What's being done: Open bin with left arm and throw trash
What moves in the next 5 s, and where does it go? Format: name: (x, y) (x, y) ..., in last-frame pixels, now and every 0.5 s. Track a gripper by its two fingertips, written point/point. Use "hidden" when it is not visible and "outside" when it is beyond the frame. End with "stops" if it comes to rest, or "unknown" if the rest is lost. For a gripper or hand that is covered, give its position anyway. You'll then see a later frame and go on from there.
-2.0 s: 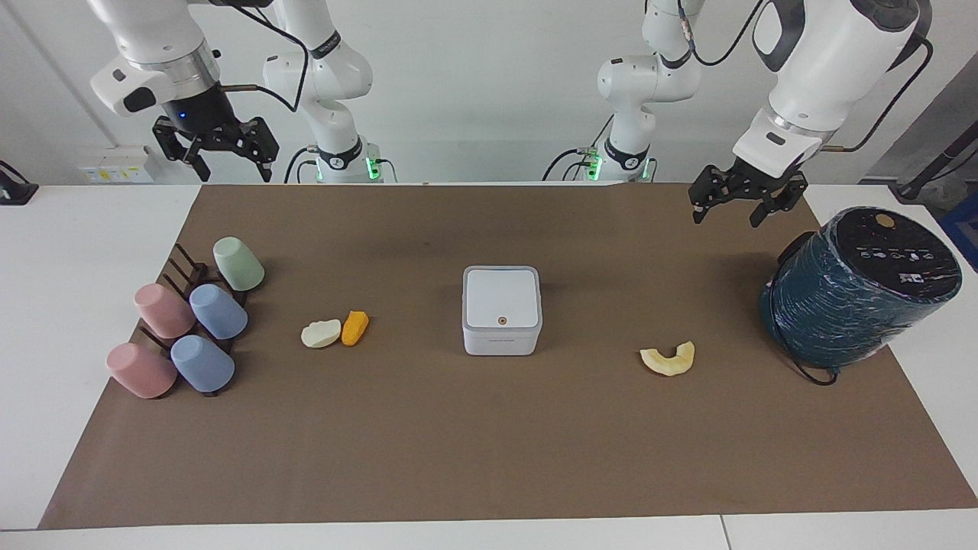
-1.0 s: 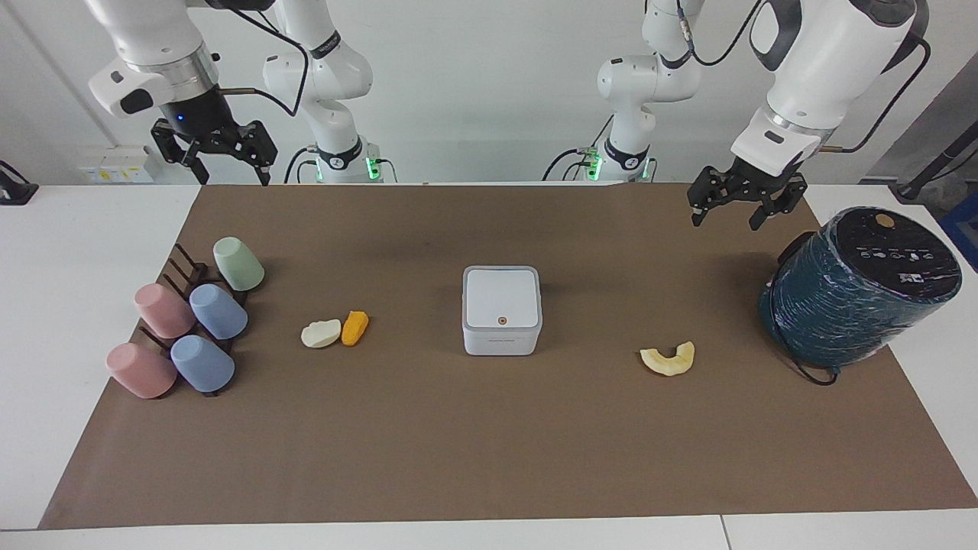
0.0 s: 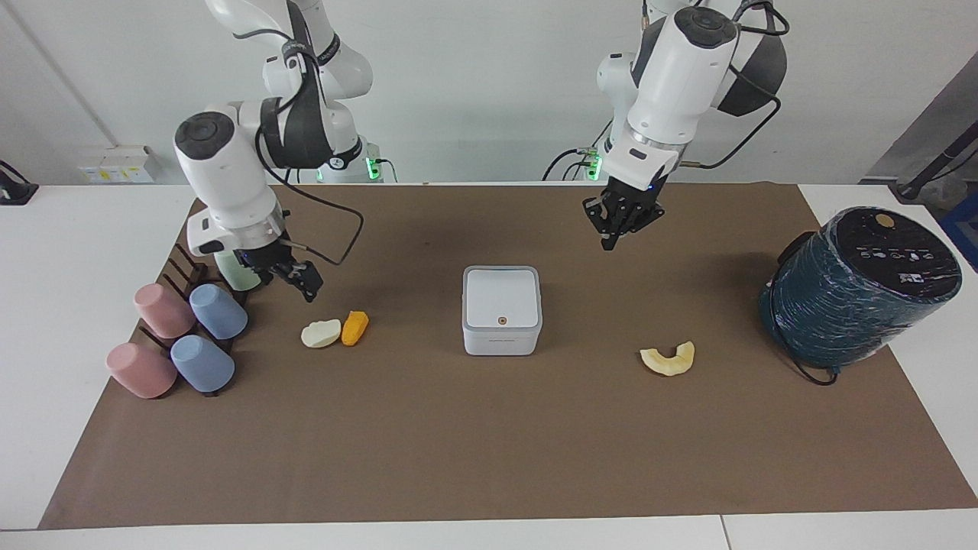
white dumpling: (321, 333) (321, 333) (321, 333) (321, 333) (318, 332) (312, 328) (313, 318) (310, 299) (322, 275) (395, 272) (478, 297)
robot's left gripper: (609, 246)/(614, 246) (555, 270)/(556, 270) (529, 288)/(529, 288) (514, 298)/(515, 298) (509, 307)/(510, 307) (506, 314)/(507, 314) (504, 315)/(505, 315) (514, 306)/(515, 306) (588, 300)/(589, 299) (660, 315)/(664, 315) (681, 331)/(723, 331)
robot's right gripper: (266, 278)/(306, 294) (294, 317)/(328, 335) (301, 318)/(333, 337) (304, 318)/(336, 337) (317, 328)/(325, 333) (316, 325)/(319, 327) (320, 313)/(324, 314) (311, 286)/(315, 288) (354, 260)/(358, 261) (438, 280)/(442, 281) (483, 295)/(487, 295)

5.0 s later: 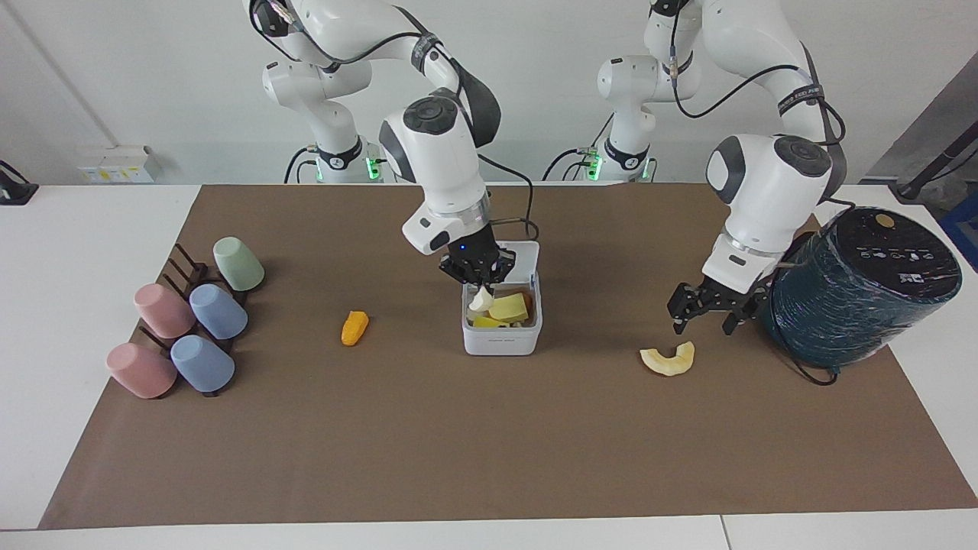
white dumpling: (481, 298) (495, 299) (503, 310) (510, 318) stops
orange food piece: (355, 327) (355, 327) (355, 327) (355, 327) (355, 327) (355, 327) (355, 327) (355, 327) (353, 328) (346, 324) (360, 300)
pale yellow melon slice: (668, 361) (668, 361) (668, 361) (668, 361) (671, 362) (672, 364) (678, 371) (664, 371) (542, 314) (509, 301) hidden
robot's left gripper: (682, 331)/(725, 331) (667, 358)/(715, 368) (671, 363)/(717, 381) (668, 361)/(712, 383) (672, 367)/(692, 378) (680, 370)/(684, 372) (693, 374)/(697, 375) (634, 357)/(638, 358) (558, 314)/(561, 315) (512, 297)/(515, 297) (497, 296)/(528, 300)
robot's right gripper: (485, 295)/(489, 295) (494, 296)/(503, 295) (478, 291)/(522, 289) (433, 305)/(482, 306) (344, 315)/(392, 325) (314, 324)/(355, 336) (327, 321)/(365, 333) (335, 324)/(366, 333) (345, 326)/(364, 331) (337, 317)/(352, 322) (341, 295)/(358, 299)

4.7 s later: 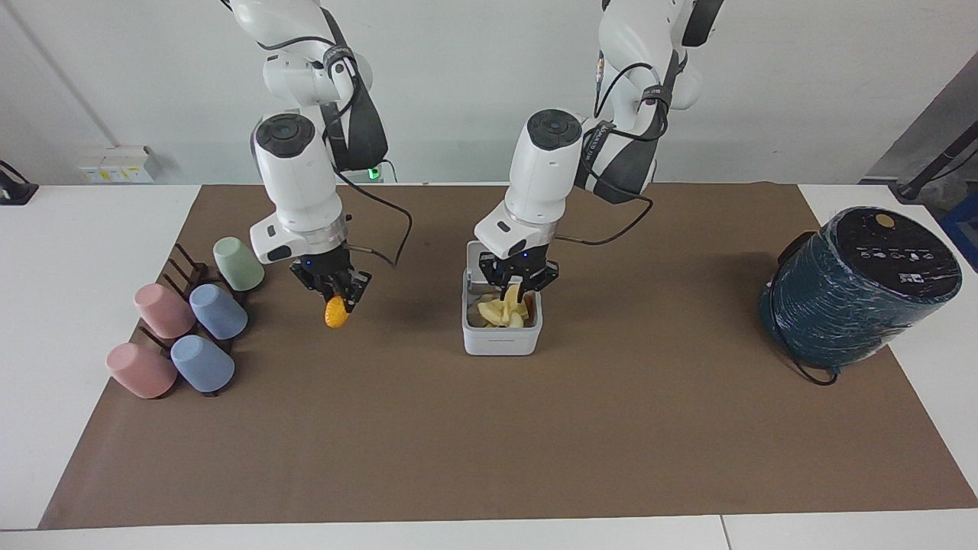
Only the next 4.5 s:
orange food piece: (336, 309) (380, 291) (427, 277) (486, 279) (493, 293) (491, 304) stops
robot's left gripper: (505, 298)/(518, 300) (495, 294)/(542, 299) (591, 301)/(638, 302) (694, 260)/(745, 264) (717, 225)/(770, 229) (710, 201)/(762, 205) (702, 208)/(755, 211) (704, 215)/(757, 218) stops
robot's right gripper: (333, 305)/(349, 310) (365, 285)/(382, 288) (425, 273)/(442, 274) (481, 277)/(498, 278) (494, 286)/(510, 287) (479, 284)/(521, 286) (433, 302)/(480, 305) (308, 280)/(361, 286) (244, 226)/(297, 237) (187, 187)/(240, 196)

